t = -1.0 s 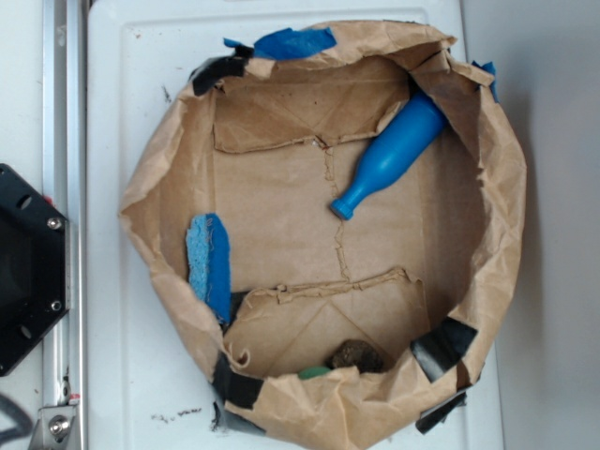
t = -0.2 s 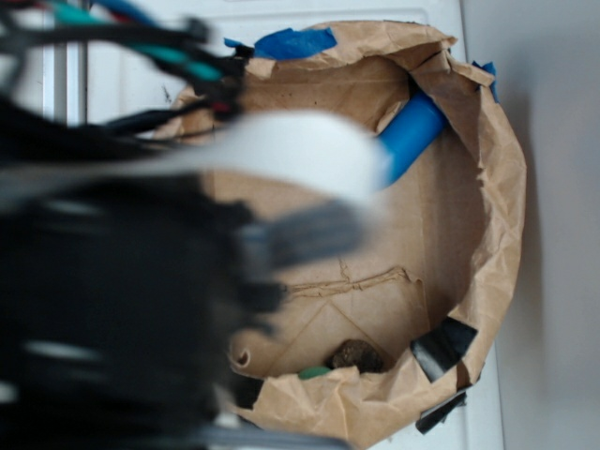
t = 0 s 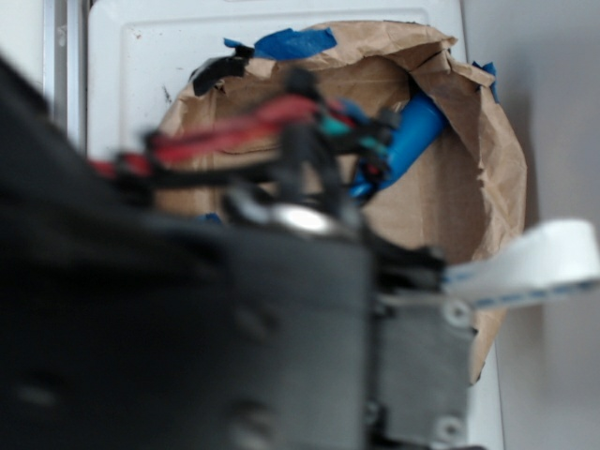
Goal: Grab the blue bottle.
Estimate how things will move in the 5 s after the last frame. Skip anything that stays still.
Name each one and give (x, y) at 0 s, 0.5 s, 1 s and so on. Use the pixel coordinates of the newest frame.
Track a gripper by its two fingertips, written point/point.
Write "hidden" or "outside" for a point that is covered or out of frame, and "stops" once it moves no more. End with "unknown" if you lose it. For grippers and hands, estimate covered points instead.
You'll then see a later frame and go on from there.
blue plastic bottle: (393, 152) (393, 152) (393, 152) (393, 152) (393, 152) (393, 152) (393, 152) (393, 152) (393, 152) (395, 154) (405, 166)
black robot gripper: (295, 262)/(300, 413) (307, 254)/(321, 413) (314, 253)/(333, 413) (333, 169)/(356, 336) (333, 192)/(354, 328) (346, 173)/(370, 309) (361, 136)/(398, 272) (365, 132)/(409, 253) (368, 131)/(415, 236) (380, 147)/(423, 240) (388, 157)/(427, 230)

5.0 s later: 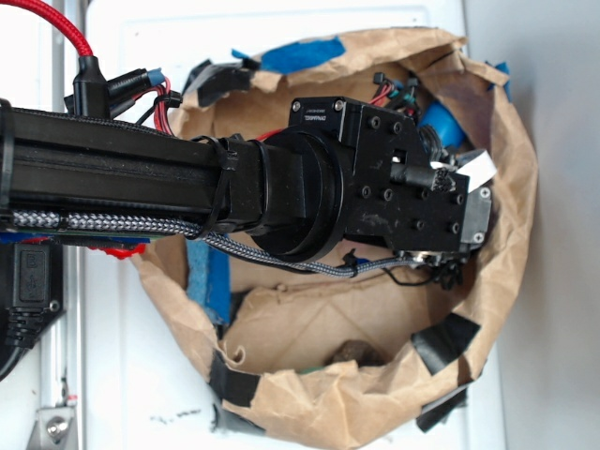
blue plastic bottle: (405, 166) (407, 177) (404, 186) (403, 182) (403, 181) (403, 183) (403, 191) (412, 204) (415, 208) (423, 226) (412, 234)
black robot gripper: (388, 157)/(427, 230) (371, 149)/(405, 245) (277, 131)/(314, 286) (308, 127)/(337, 294) (358, 136)/(380, 281) (361, 147)/(382, 276) (394, 155)/(417, 272) (407, 161)/(433, 269) (412, 167)/(439, 262) (421, 196)/(440, 252) (413, 208)/(428, 258)

